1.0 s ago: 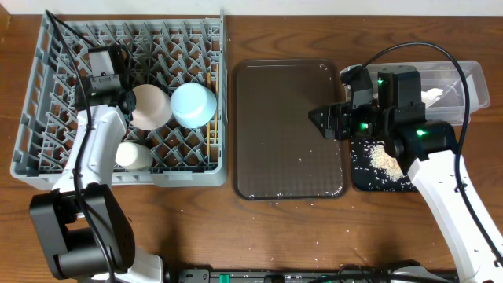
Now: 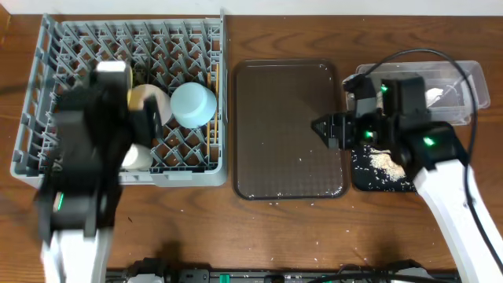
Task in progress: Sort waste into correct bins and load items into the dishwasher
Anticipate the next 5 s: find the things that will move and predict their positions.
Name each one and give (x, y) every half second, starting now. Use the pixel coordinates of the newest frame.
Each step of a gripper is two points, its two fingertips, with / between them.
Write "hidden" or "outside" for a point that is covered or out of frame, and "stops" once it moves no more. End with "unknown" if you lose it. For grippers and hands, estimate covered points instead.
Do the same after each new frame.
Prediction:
robot's left gripper: (112, 98)/(153, 98) (90, 152)/(146, 153) (111, 152)/(163, 160) (115, 161)/(166, 168) (116, 161)/(167, 168) (115, 161)/(167, 168) (115, 161)/(167, 168) (108, 161)/(160, 165) (110, 155)/(156, 152) (129, 159)/(166, 154) (141, 163)/(176, 158)
robot's right gripper: (313, 124)/(338, 119) (348, 117)/(394, 99) (344, 144)/(386, 131) (356, 144)/(405, 124) (351, 169)/(395, 156) (347, 168)/(390, 156) stops

